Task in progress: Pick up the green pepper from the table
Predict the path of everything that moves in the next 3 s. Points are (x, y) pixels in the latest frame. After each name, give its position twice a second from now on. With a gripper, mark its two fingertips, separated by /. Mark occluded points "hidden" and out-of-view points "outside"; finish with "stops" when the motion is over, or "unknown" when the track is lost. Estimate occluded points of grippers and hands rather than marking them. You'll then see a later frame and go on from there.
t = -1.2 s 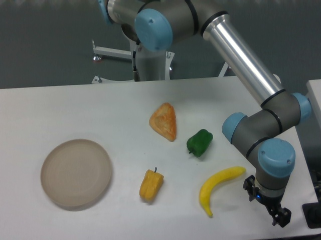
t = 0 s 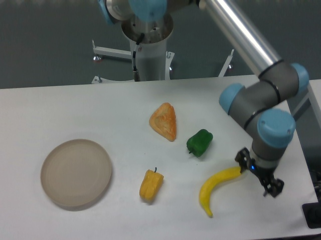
green bell pepper: (200, 143) (200, 143) (200, 143) (200, 143) (200, 143) (201, 143) (208, 146)
gripper: (266, 194)/(244, 173) (249, 158)/(228, 139) (225, 144)/(203, 129) (214, 142)/(194, 126) (210, 144)/(190, 129) (208, 143)/(199, 137) (217, 147)/(208, 141)

